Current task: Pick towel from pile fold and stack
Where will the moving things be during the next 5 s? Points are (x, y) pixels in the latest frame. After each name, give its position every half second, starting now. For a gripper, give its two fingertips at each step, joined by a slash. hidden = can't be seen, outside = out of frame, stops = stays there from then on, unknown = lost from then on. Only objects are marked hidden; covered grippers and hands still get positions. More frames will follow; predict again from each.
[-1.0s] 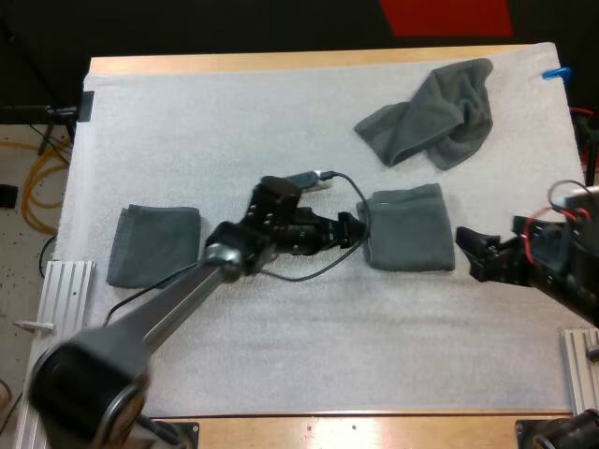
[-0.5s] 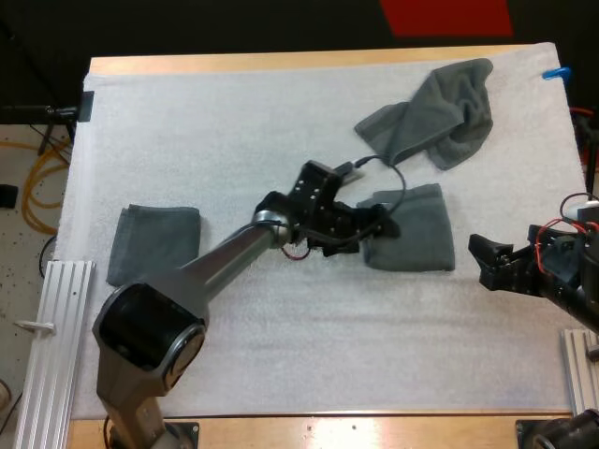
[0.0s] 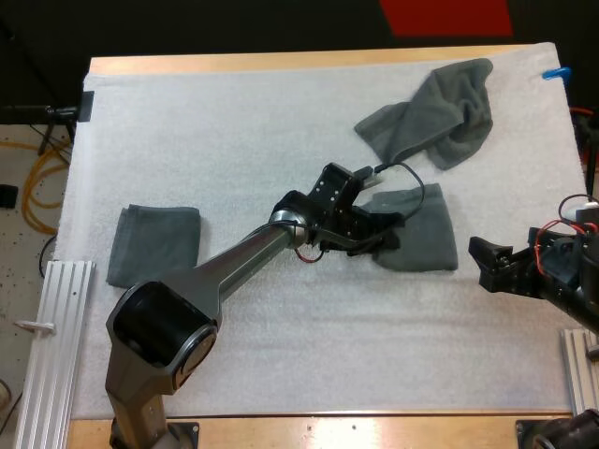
folded gray towel: (410, 229) (361, 227) (199, 210) (165, 224) (161, 235) (159, 239) stops
robot's left gripper: (392, 249)/(412, 239) (369, 233)/(370, 233) (211, 200)/(212, 200) (159, 210)/(160, 210) (110, 239)/(145, 232) (121, 232)/(165, 223) (142, 225)/(186, 220) (100, 224)/(155, 220) (91, 239)/(152, 242) (51, 299)/(123, 303) (86, 376)/(148, 379)
robot's right gripper: (472, 249)/(528, 224) (472, 249)/(528, 224) (473, 247)/(530, 222) (473, 247)/(530, 222) (465, 251)/(519, 224) (425, 273)/(459, 233) (423, 269)/(457, 233) (431, 233)/(476, 210) (554, 233)/outside (593, 306)/outside (579, 333)/outside

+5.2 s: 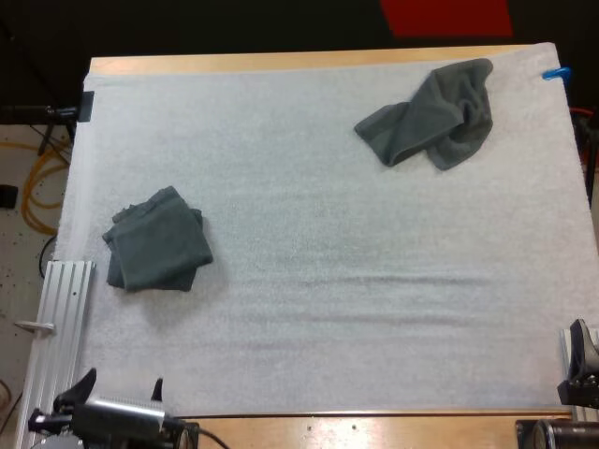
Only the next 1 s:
robot's left gripper: (93, 383)/(153, 386) (111, 323)/(167, 325) (121, 322)/(175, 324)
robot's right gripper: (576, 331)/outside (560, 316)/outside (547, 315)/outside

